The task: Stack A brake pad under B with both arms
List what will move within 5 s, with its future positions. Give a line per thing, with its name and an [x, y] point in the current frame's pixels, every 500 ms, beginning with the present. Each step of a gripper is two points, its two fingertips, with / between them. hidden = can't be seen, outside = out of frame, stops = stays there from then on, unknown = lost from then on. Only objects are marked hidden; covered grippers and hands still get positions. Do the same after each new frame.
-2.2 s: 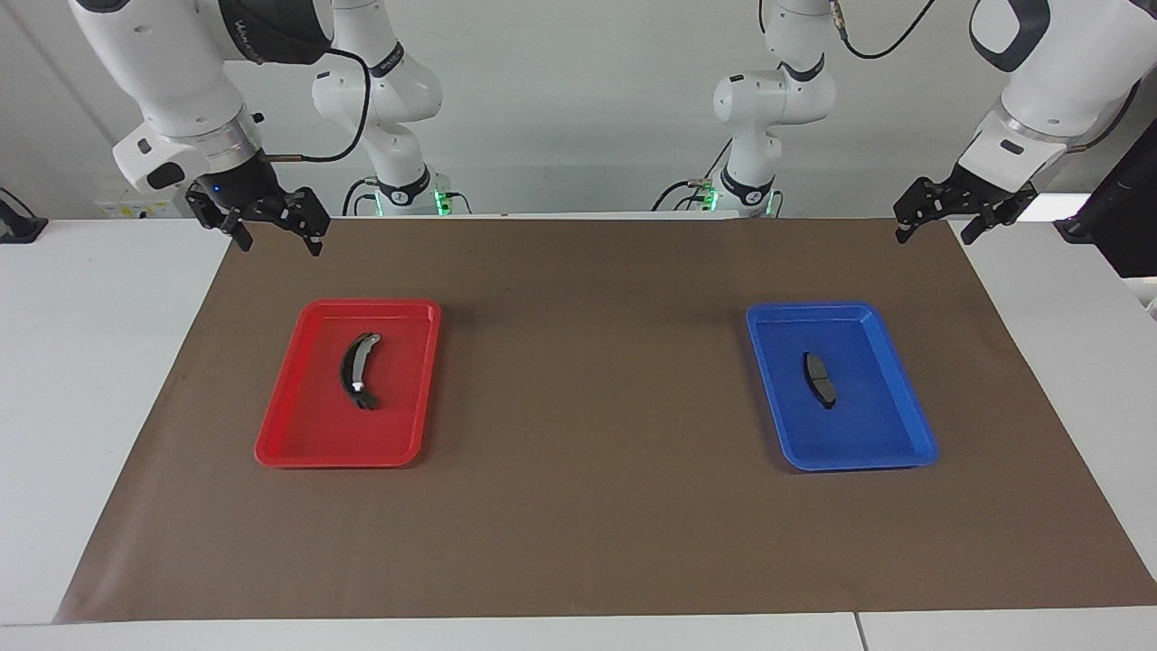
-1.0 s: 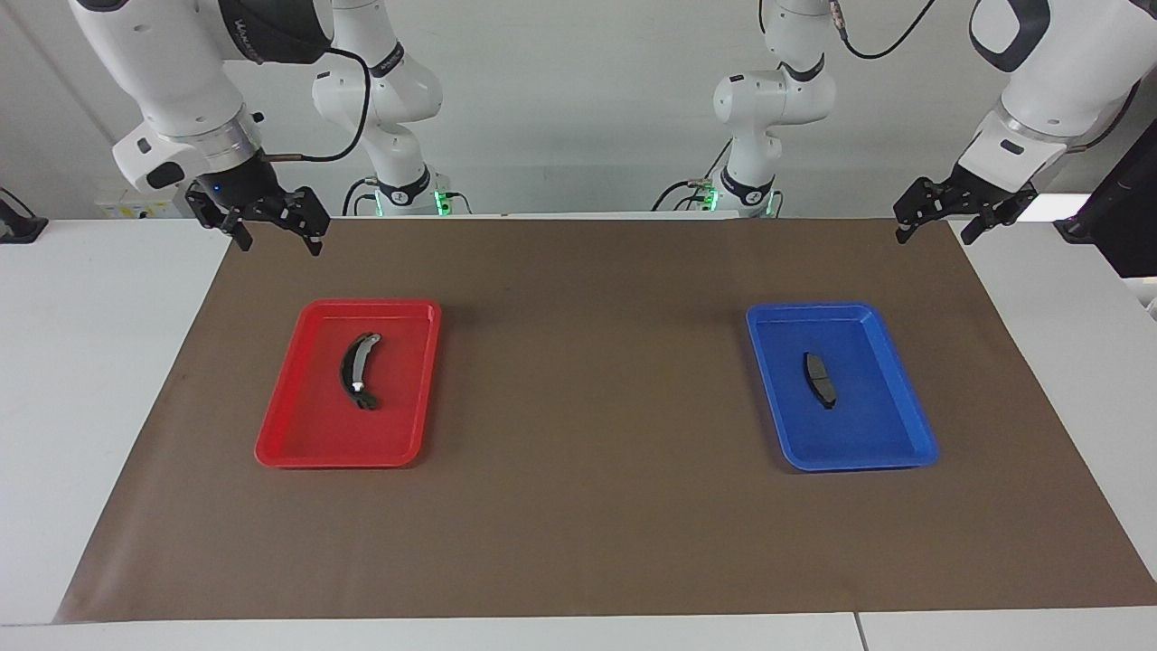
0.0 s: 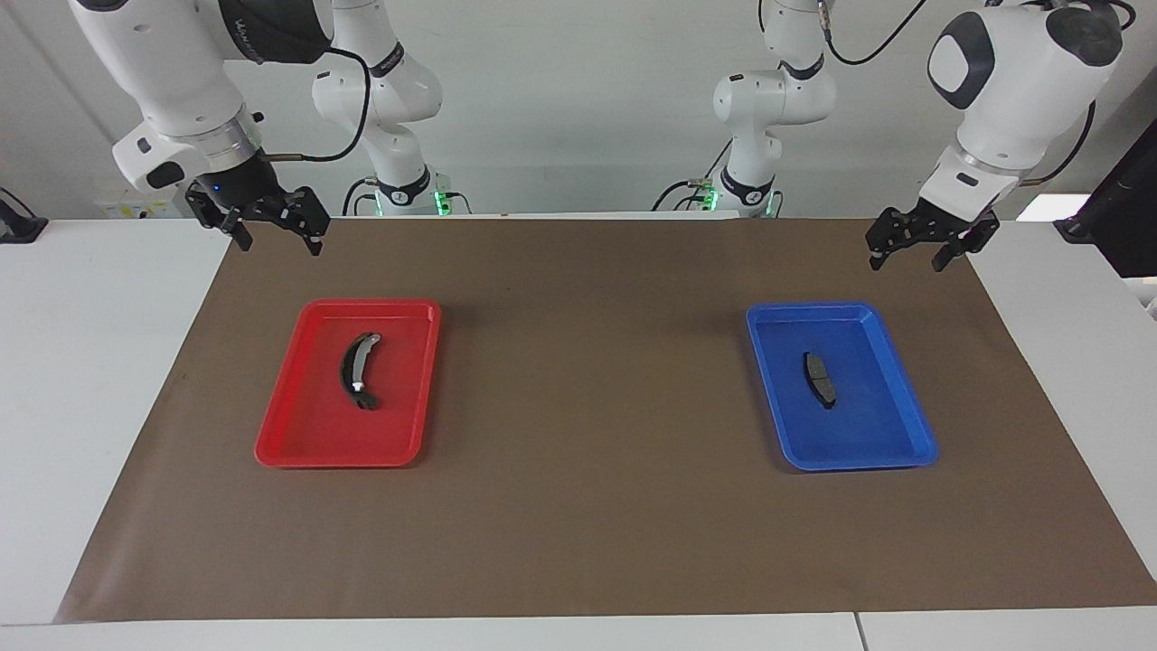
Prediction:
small dark brake pad: [819, 378] [819, 378] [819, 378] [819, 378] [820, 379] [819, 379] [753, 375] [634, 372] [611, 380] stops
robot's left gripper: [881, 264]/[940, 264] [842, 324]/[893, 322] [806, 370]/[853, 367] [796, 378]/[839, 375] [805, 380]/[830, 379] [820, 380]/[840, 380] [745, 374]/[765, 375] [611, 369]/[630, 369] [599, 379]/[619, 378] [629, 373]/[673, 367] [797, 332]/[846, 332]
robot's right gripper: [248, 245]/[313, 250] [248, 245]/[313, 250] [248, 245]/[313, 250] [248, 245]/[313, 250] [248, 245]/[313, 250] [248, 245]/[313, 250] [270, 288]/[330, 289] [304, 354]/[357, 350] [320, 366]/[370, 361] [334, 376]/[369, 371] [346, 375]/[369, 371]

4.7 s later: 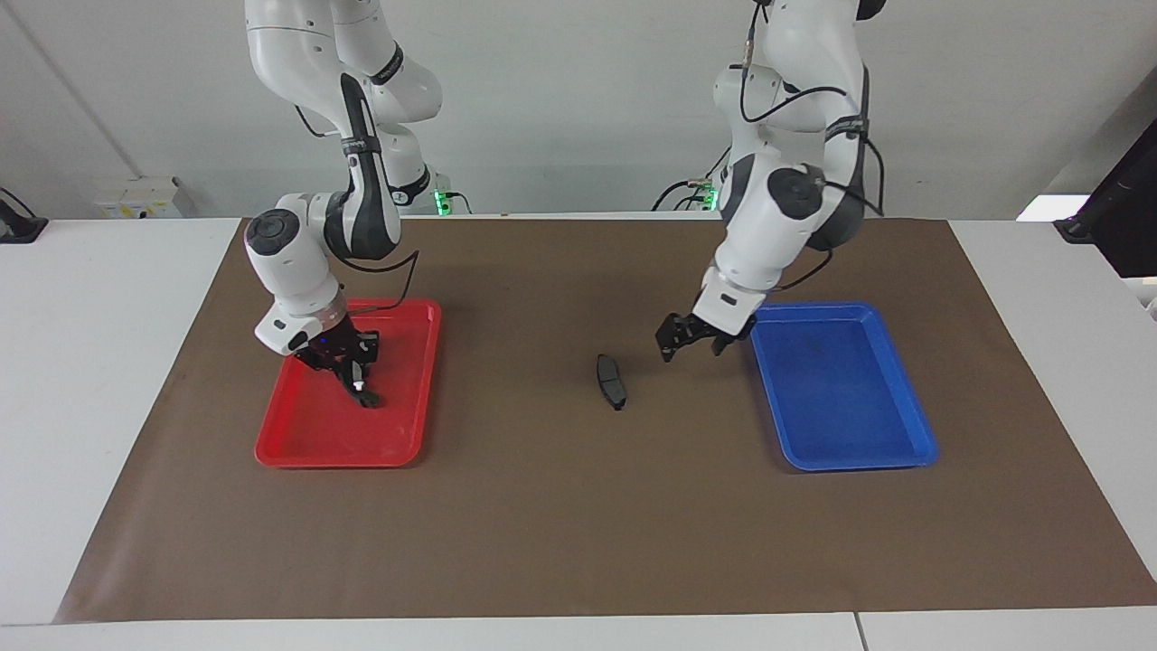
long curved brake shoe: [360, 371] [377, 367] [500, 363] [595, 372] [606, 369] [609, 375] stops
robot's left gripper: [671, 358]/[717, 351] [836, 323]/[889, 324] [880, 264]/[936, 265] [885, 240]/[943, 240] [885, 239]/[944, 239] [886, 243]/[945, 244] stops
robot's right gripper: [341, 377]/[365, 374] [361, 372]/[384, 368] [485, 366]/[508, 361] [565, 380]/[587, 375] [583, 379]/[605, 374] [587, 386]/[608, 382] [587, 389]/[609, 385] [589, 389]/[611, 385] [590, 389]/[612, 385] [587, 389]/[617, 383] [533, 387]/[587, 382]

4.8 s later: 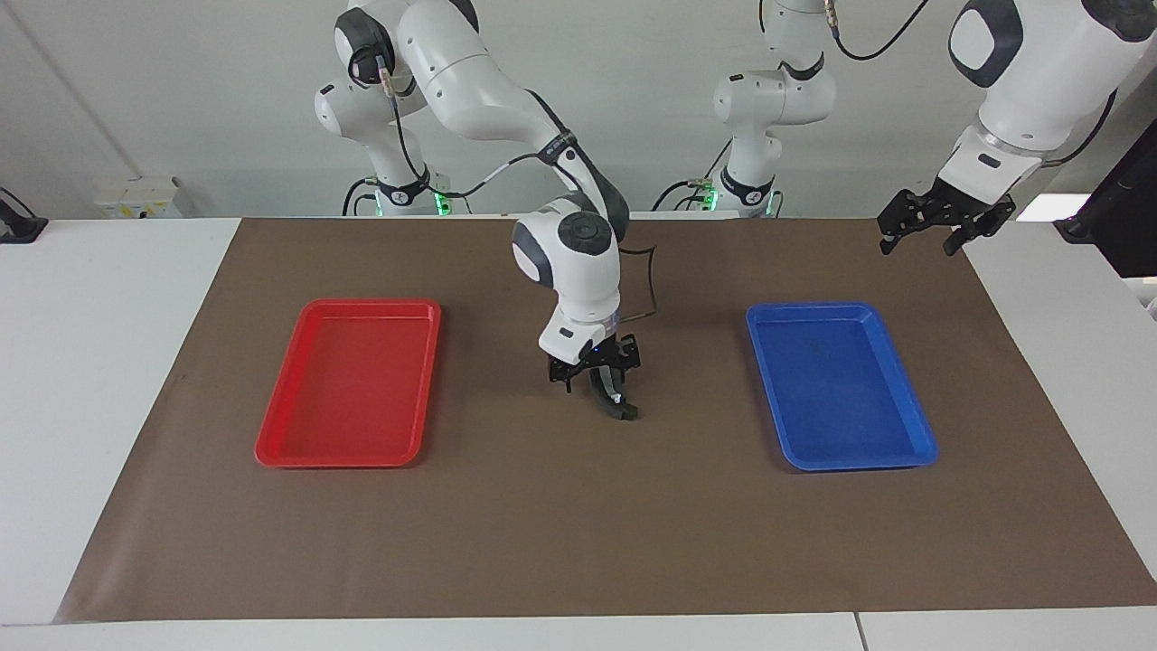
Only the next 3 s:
robot's right gripper: [569, 390]/[618, 382] [436, 367]/[495, 372] [296, 325]/[359, 336] [238, 246]/[304, 254] [235, 242]/[300, 251] [243, 242]/[309, 250] [248, 238]/[313, 243]

